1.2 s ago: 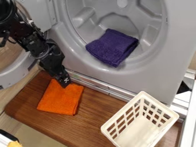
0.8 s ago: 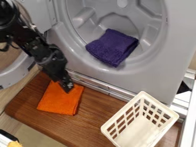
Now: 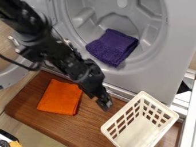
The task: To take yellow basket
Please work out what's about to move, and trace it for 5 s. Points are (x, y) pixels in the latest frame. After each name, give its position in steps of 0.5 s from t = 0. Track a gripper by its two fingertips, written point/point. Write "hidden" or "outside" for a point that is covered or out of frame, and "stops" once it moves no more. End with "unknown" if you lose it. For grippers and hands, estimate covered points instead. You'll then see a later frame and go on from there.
pale yellow plastic basket: (140, 124) (140, 124) (140, 125) (139, 126) (125, 119) (104, 111) (91, 107) (89, 107) (89, 108) (88, 106) (88, 106)
black robot gripper: (107, 110)/(95, 99) (120, 127)/(108, 115) (124, 130)/(114, 121) (126, 130)/(119, 125) (112, 121)/(106, 118) (92, 112)/(87, 109) (80, 109)/(75, 107) (79, 110)/(73, 109) (80, 115)/(71, 111) (80, 118)/(65, 107) (80, 113)/(65, 101)

